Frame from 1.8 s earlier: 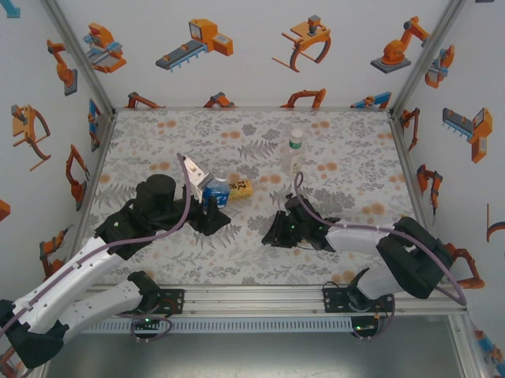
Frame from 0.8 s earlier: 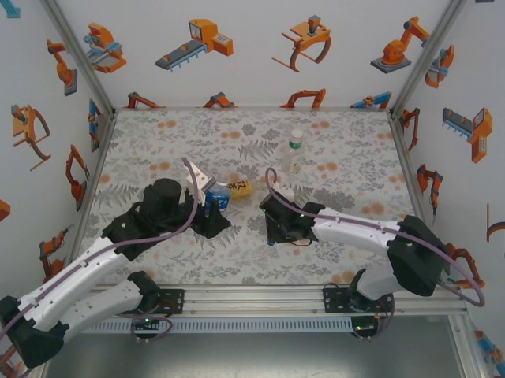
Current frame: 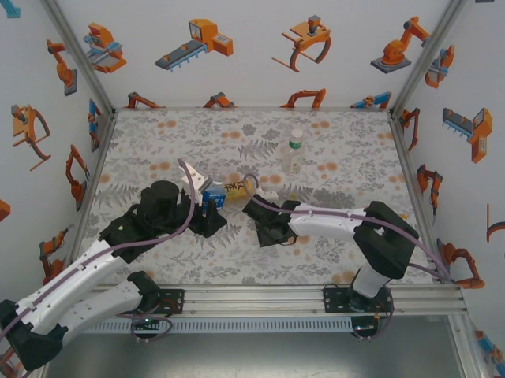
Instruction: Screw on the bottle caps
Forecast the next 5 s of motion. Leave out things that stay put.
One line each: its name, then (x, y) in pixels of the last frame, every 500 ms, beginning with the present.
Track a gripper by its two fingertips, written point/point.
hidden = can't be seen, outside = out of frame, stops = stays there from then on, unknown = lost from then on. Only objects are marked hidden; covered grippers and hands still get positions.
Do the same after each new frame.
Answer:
blue-labeled bottle: (214, 197) (214, 197) (214, 197) (218, 197) (220, 211) (224, 220) (229, 226) (232, 232) stops
robot's left gripper: (216, 199)/(227, 208) (215, 199)/(227, 208) (216, 199)/(227, 208) (219, 201)/(230, 211) (227, 206)/(233, 223) (229, 215)/(231, 234) (234, 225)/(234, 245) (236, 227)/(236, 247) stops
robot's right gripper: (262, 231)/(272, 229) (262, 231)/(272, 229) (262, 231)/(272, 229) (262, 225)/(271, 223) (265, 204)/(274, 199) (263, 203)/(268, 193) (251, 217)/(252, 204) (245, 224)/(245, 211) (243, 224)/(244, 211) (241, 227)/(242, 214) (240, 222)/(242, 211)

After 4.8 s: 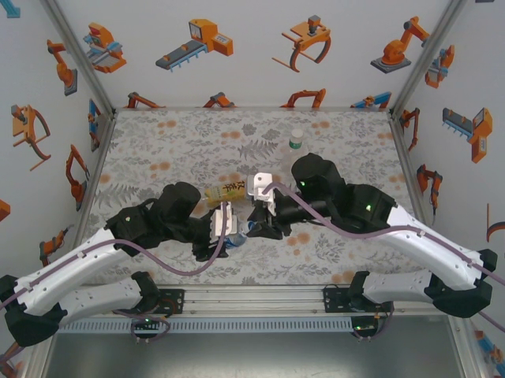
blue-labeled bottle: (232, 236) (230, 233) (233, 231) (237, 230) (238, 230) (238, 231) (238, 231) (238, 229) (238, 223) (244, 220) (245, 225)
blue and white bottle cap: (249, 226) hidden hidden (255, 222) (254, 222) (254, 223) (254, 223) (252, 220) (252, 214) (258, 212) (260, 217)
robot's left gripper: (237, 232)/(237, 251) (235, 227)/(236, 246) (235, 227)/(237, 246) (241, 222)/(242, 242) (241, 224)/(242, 244) (242, 225)/(243, 245) (242, 225)/(243, 245) (241, 225)/(242, 244) (241, 217)/(245, 236) (245, 216)/(249, 234) (248, 220)/(250, 239)
robot's right gripper: (241, 227)/(241, 215) (241, 209)/(248, 204) (252, 205)/(260, 208) (260, 187)/(276, 190) (254, 209)/(260, 190) (252, 228)/(250, 208) (248, 227)/(247, 211) (246, 217)/(248, 206) (256, 195)/(263, 197) (254, 186)/(268, 189) (253, 197)/(261, 180)

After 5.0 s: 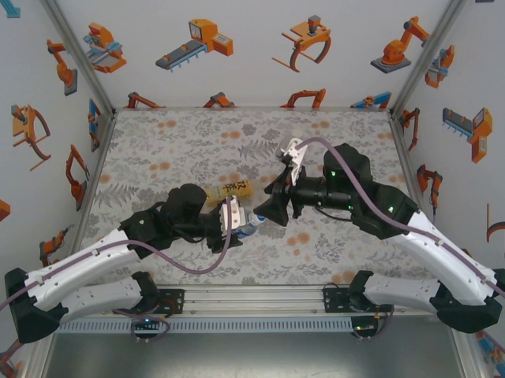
robot's left gripper: (248, 220)/(250, 239) (250, 223)/(251, 242) (251, 223)/(251, 243) (250, 216)/(252, 235) (249, 211)/(252, 230) (254, 212)/(256, 232) (257, 219)/(257, 238) (257, 220)/(257, 240) (256, 220)/(256, 240) (252, 212)/(255, 231) (252, 210)/(255, 229)
robot's right gripper: (253, 196)/(262, 179) (255, 224)/(254, 205) (255, 223)/(254, 211) (256, 204)/(261, 196) (268, 192)/(274, 196) (271, 185)/(282, 187) (263, 201)/(270, 182) (260, 223)/(259, 202) (258, 218)/(258, 206) (265, 190)/(272, 191) (268, 187)/(276, 191)

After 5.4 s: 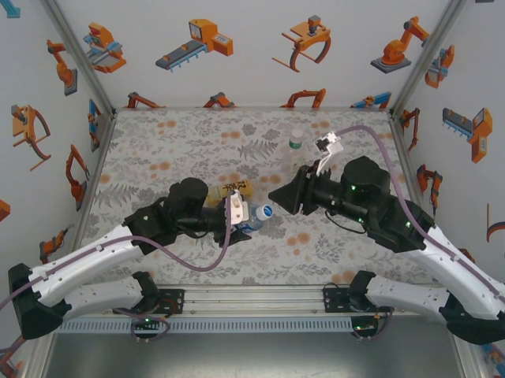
blue-labeled bottle: (252, 219) (251, 222) (250, 224) (250, 224) (249, 225) (248, 217) (250, 218) (253, 223) (253, 223) (253, 217) (257, 207)
blue and white bottle cap: (266, 211) (265, 215) (265, 217) (264, 218) (263, 218) (261, 208) (263, 209) (265, 215) (263, 215) (264, 206) (267, 193)
robot's left gripper: (256, 214)/(257, 234) (257, 218)/(257, 238) (257, 220)/(257, 241) (257, 221)/(257, 241) (257, 222)/(257, 242) (252, 213)/(255, 232) (252, 208)/(256, 226) (260, 222)/(259, 242) (265, 223)/(261, 244) (266, 222)/(262, 243) (267, 199)/(271, 218)
robot's right gripper: (275, 178)/(284, 174) (270, 209)/(273, 191) (266, 222)/(266, 203) (262, 220)/(261, 204) (258, 220)/(258, 207) (262, 197)/(268, 193) (267, 190)/(273, 190) (259, 198)/(263, 183) (255, 215)/(253, 197) (257, 208)/(256, 193) (271, 169)/(278, 166)

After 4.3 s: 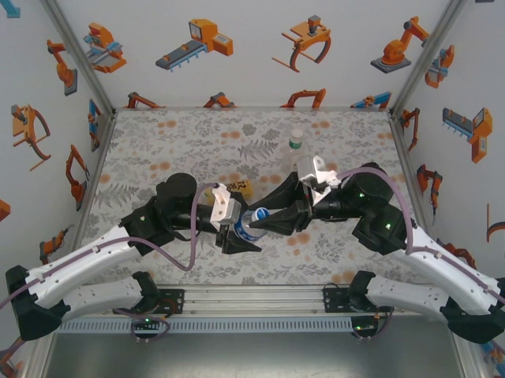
blue-labeled bottle: (252, 223) (255, 208) (260, 205) (265, 202) (267, 201) (270, 196) (276, 177) (272, 158) (266, 154) (269, 159) (270, 159)
blue and white bottle cap: (261, 214) (267, 193) hidden hidden hidden hidden hidden hidden hidden hidden hidden
robot's left gripper: (266, 223)/(261, 245) (266, 207)/(267, 227) (271, 197)/(278, 215) (270, 197)/(278, 214) (271, 197)/(279, 213) (271, 193)/(282, 217) (240, 176)/(259, 198) (222, 184)/(241, 196) (217, 184)/(236, 195) stops
robot's right gripper: (255, 213)/(253, 198) (267, 183)/(272, 174) (280, 165)/(289, 167) (278, 165)/(288, 167) (278, 164)/(288, 166) (274, 164)/(285, 164) (276, 144)/(286, 142) (266, 131)/(275, 128) (260, 130)/(269, 127) (263, 139)/(271, 136) (261, 138)/(275, 132)

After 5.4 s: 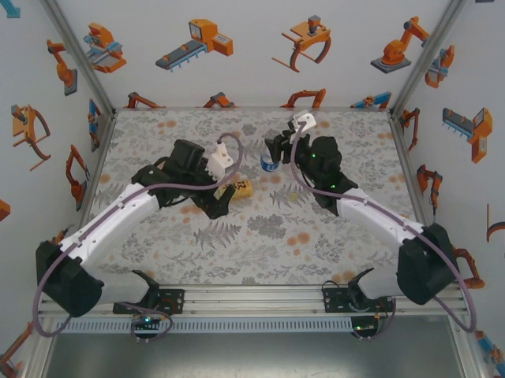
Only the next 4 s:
yellow-labeled bottle: (229, 191) (229, 191) (229, 191) (230, 195) (230, 198) (241, 179) (253, 175) (264, 176) (263, 176)
robot's left gripper: (220, 183)/(235, 200) (235, 179)/(242, 200) (235, 181)/(241, 199) (233, 188)/(238, 202) (231, 194)/(236, 204) (236, 178)/(242, 190) (250, 176)/(250, 192) (263, 177)/(261, 195) (262, 171)/(263, 196)
robot's right gripper: (269, 131)/(284, 124) (304, 157)/(320, 150) (322, 174)/(338, 169) (316, 176)/(331, 171) (314, 178)/(329, 173) (295, 182)/(307, 171) (280, 164)/(286, 138) (263, 165)/(264, 141) (258, 164)/(260, 143)

